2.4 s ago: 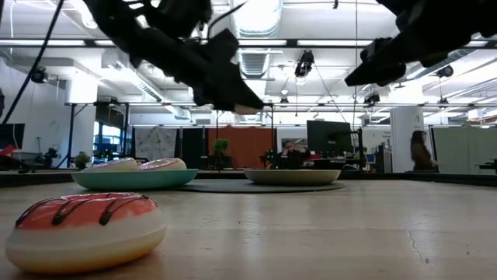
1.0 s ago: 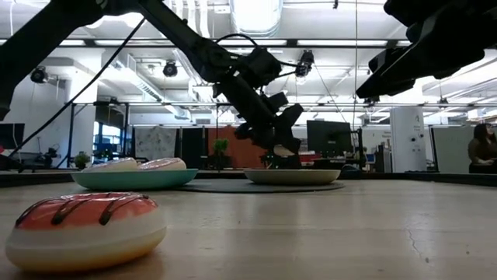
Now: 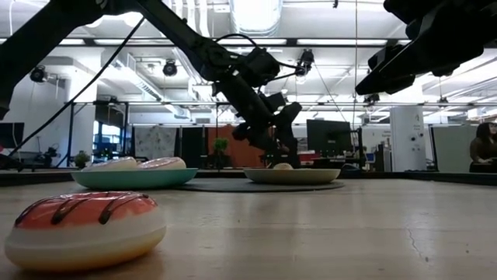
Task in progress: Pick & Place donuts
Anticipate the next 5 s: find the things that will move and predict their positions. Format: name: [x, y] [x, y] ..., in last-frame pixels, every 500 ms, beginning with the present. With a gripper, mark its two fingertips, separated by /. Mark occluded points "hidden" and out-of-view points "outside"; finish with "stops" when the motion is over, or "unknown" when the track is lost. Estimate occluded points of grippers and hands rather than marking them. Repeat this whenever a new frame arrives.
red glazed donut with chocolate drizzle: [86, 233] [86, 233] [86, 233] [86, 233] [86, 233] [94, 212] [102, 192] [105, 204] [106, 224] [107, 234] [107, 230]
robot's left gripper: [277, 150]/[291, 147] [274, 138]/[287, 136] [258, 87]/[266, 79] [189, 70]/[188, 54] [153, 68]/[146, 49] [146, 61]/[138, 40] stops
robot's right gripper: [380, 80]/[358, 93] [380, 77]/[358, 91] [372, 53]/[346, 74] [312, 52]/[286, 77] [197, 56]/[171, 100] [98, 173]/[93, 194] [60, 219]/[75, 219] [65, 188]/[77, 200] [82, 235]/[88, 226] [86, 248]/[92, 229] [93, 251]/[94, 234]

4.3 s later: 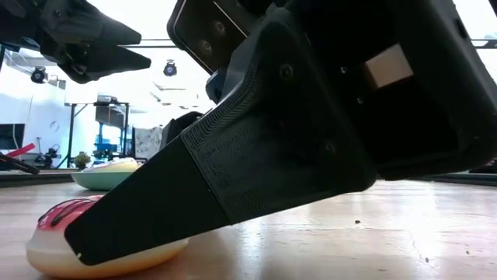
red glazed donut with chocolate drizzle: [107, 236] [107, 232] [106, 228] [155, 181] [195, 131] [259, 104] [297, 125] [309, 146] [315, 160] [319, 171] [320, 173]
robot's left gripper: [147, 60]/[140, 41] [147, 61]/[140, 41] [144, 69]/[137, 52] [139, 96]/[133, 92] [150, 81]/[144, 72] [145, 77]/[140, 68] [145, 64]/[140, 53] stops
robot's right gripper: [86, 242]/[89, 229] [91, 252]/[94, 232] [95, 252]/[96, 235] [148, 188]/[133, 187] [187, 132]/[170, 141] [254, 95]/[244, 102] [291, 124]/[289, 126] [306, 154]/[309, 154] [309, 166]/[312, 166] [310, 170]/[314, 169] [310, 172]/[314, 171]

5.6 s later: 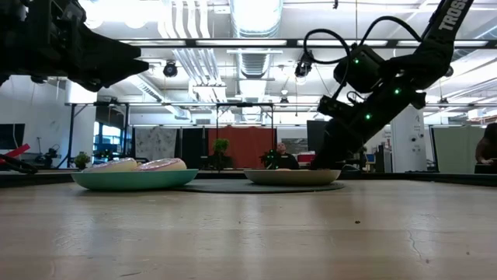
robot's left gripper: [146, 63]/[140, 52] [148, 52]/[143, 39] [157, 59]/[154, 47] [148, 67]/[145, 56] [140, 54]/[137, 43] [132, 53]/[128, 42] [125, 50]/[120, 38] [126, 60]/[121, 50] [126, 68]/[122, 57] stops
robot's right gripper: [308, 170]/[315, 169] [309, 116]/[314, 122] [346, 77]/[341, 87] [377, 55]/[360, 70] [390, 54]/[368, 69] [397, 50]/[373, 65] [403, 46]/[379, 62] [406, 56]/[382, 71] [406, 66]/[382, 79] [404, 57]/[382, 85] [404, 59]/[383, 84]

